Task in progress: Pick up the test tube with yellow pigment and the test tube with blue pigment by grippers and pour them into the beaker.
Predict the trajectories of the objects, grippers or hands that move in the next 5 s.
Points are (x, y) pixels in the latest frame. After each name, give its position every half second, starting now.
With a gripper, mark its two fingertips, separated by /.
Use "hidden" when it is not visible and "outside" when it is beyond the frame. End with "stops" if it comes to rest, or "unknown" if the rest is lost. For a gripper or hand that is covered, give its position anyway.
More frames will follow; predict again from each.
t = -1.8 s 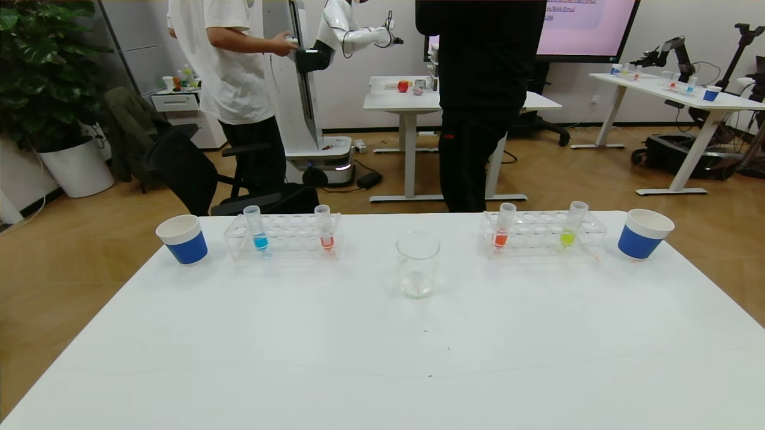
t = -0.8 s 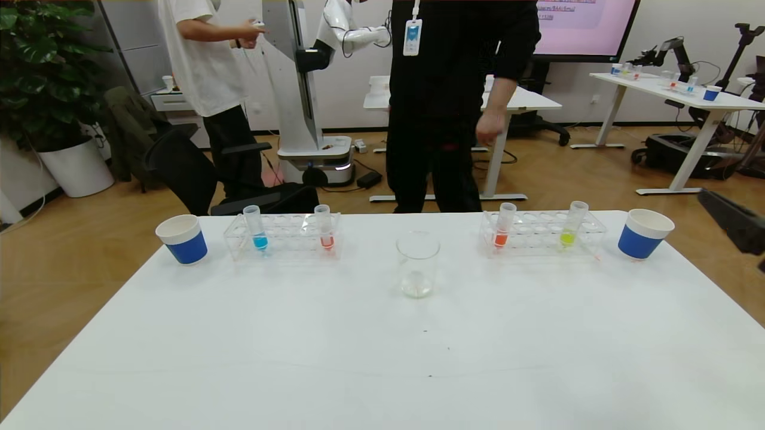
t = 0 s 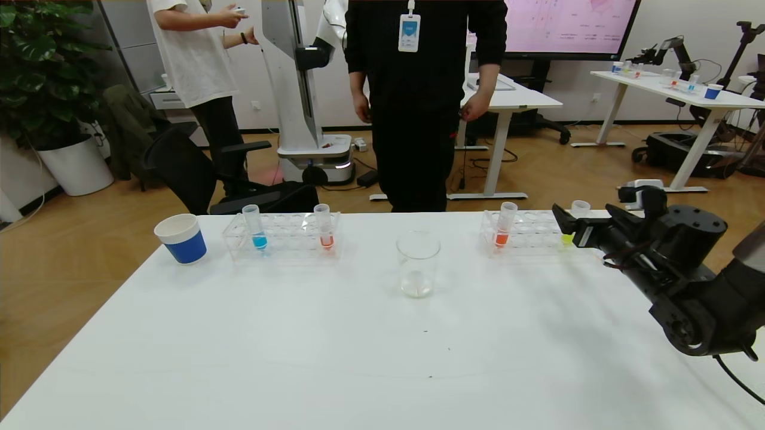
test tube with yellow pigment: (573, 227) (573, 227) (573, 227) (573, 226) (574, 223) (577, 211) (573, 193) (542, 177) (485, 157) (445, 173) (429, 187)
right gripper: (555, 207)/(607, 207) (550, 211)/(601, 211) (545, 204)/(594, 204) (559, 208)/(591, 209) (569, 207)/(590, 209) (572, 195)/(594, 197) (568, 177)/(590, 179) (537, 161)/(559, 159) (477, 142)/(499, 138) (437, 169)/(454, 157) (419, 193)/(433, 175)

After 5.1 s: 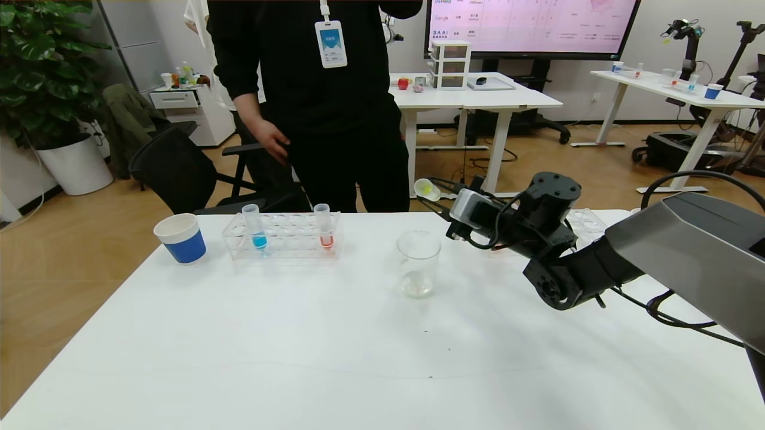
test tube with yellow pigment: (428, 190) (419, 200) (422, 201) (425, 201) (428, 200) (427, 197) (426, 193) (432, 177) (443, 166) (490, 188) (545, 203)
right gripper: (417, 198)/(430, 179) (412, 211)/(419, 189) (416, 216)/(420, 194) (421, 220)/(423, 197) (425, 220)/(426, 198) (423, 218)/(424, 199) (421, 214)/(422, 197) (424, 195)/(429, 175) (433, 179)/(443, 158) (482, 183)/(500, 172) (540, 184)/(565, 180)

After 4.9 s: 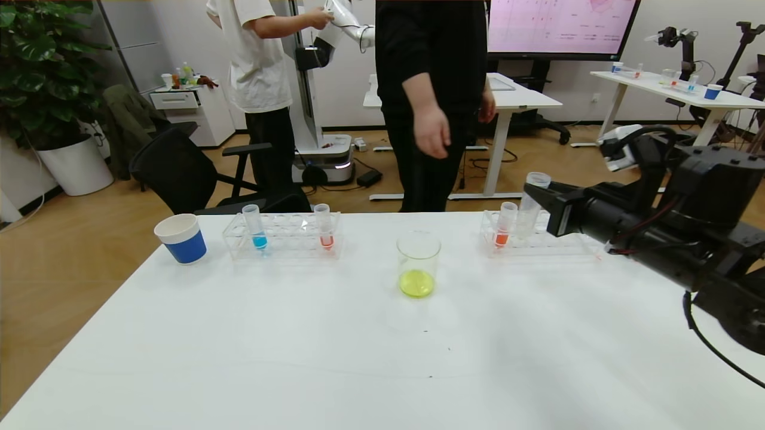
test tube with yellow pigment: (531, 207) (641, 178) (704, 168) (687, 182) (668, 196) (654, 210) (647, 217) (642, 222) stops
right gripper: (525, 188)/(550, 184) (638, 158)/(665, 157) (702, 148)/(728, 149) (686, 164)/(711, 165) (666, 180)/(691, 181) (652, 193)/(675, 194) (618, 179)/(651, 178) (580, 157)/(625, 154) (579, 128)/(637, 122) (622, 94)/(693, 87) outside

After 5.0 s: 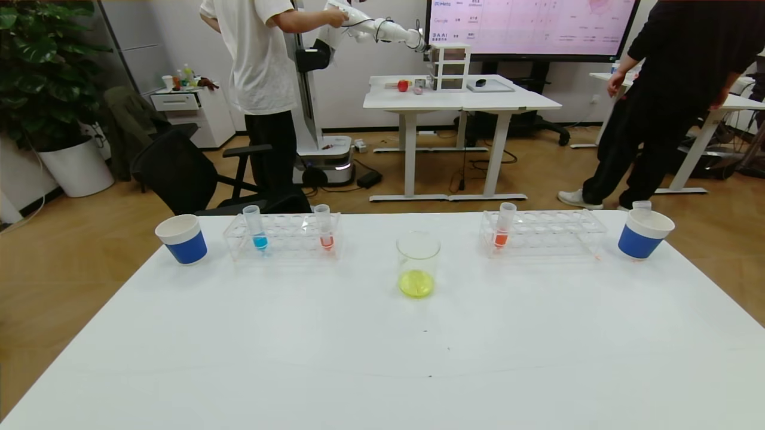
left gripper: outside outside outside outside outside outside outside (72, 189)/(155, 193) (152, 207)/(217, 211) (217, 221)/(268, 222) (233, 211)/(277, 210)

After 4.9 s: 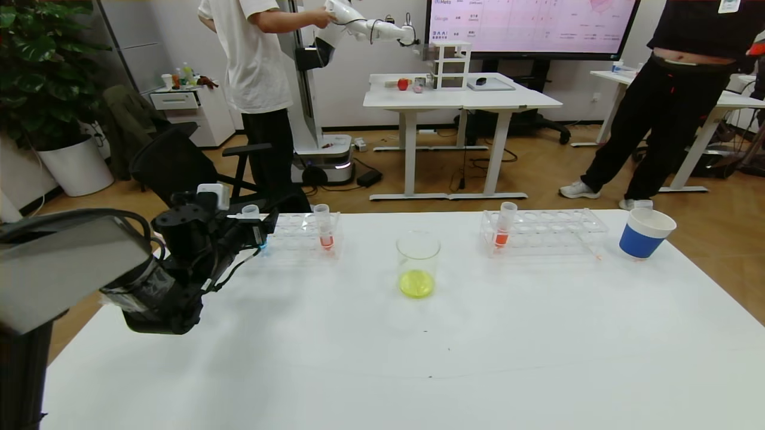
test tube with blue pigment: (256, 231) (256, 231) (256, 231) (254, 222) (253, 192) (287, 167) (341, 174) (393, 182) (403, 194) (409, 200) (412, 204)
left gripper: (232, 211)/(276, 210) (237, 208)/(281, 207) (243, 210)/(264, 208) (240, 202)/(262, 200) (240, 173)/(264, 169) (279, 145)/(302, 143) (340, 152)/(360, 159) (398, 160)/(416, 175) (415, 177)/(426, 193) (424, 184)/(431, 203) (430, 190)/(434, 209)

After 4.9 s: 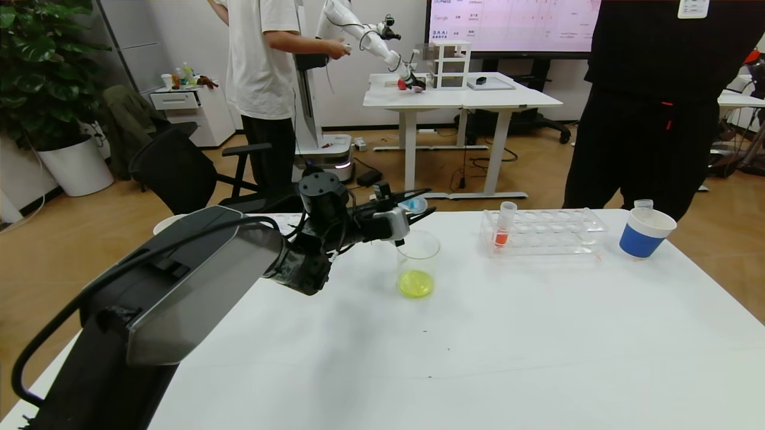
test tube with blue pigment: (412, 204) (410, 201) (407, 199) (412, 201) (412, 203) (412, 198) (412, 196) (393, 180) (371, 168) (347, 162) (296, 158)
left gripper: (430, 190)/(435, 209) (430, 191)/(432, 210) (429, 192)/(429, 210) (434, 197)/(435, 213) (435, 201)/(435, 217) (435, 198)/(433, 214) (435, 197)/(434, 213) (411, 169)/(417, 187) (381, 152)/(393, 168) (347, 147)/(366, 154) (289, 137)/(312, 139)

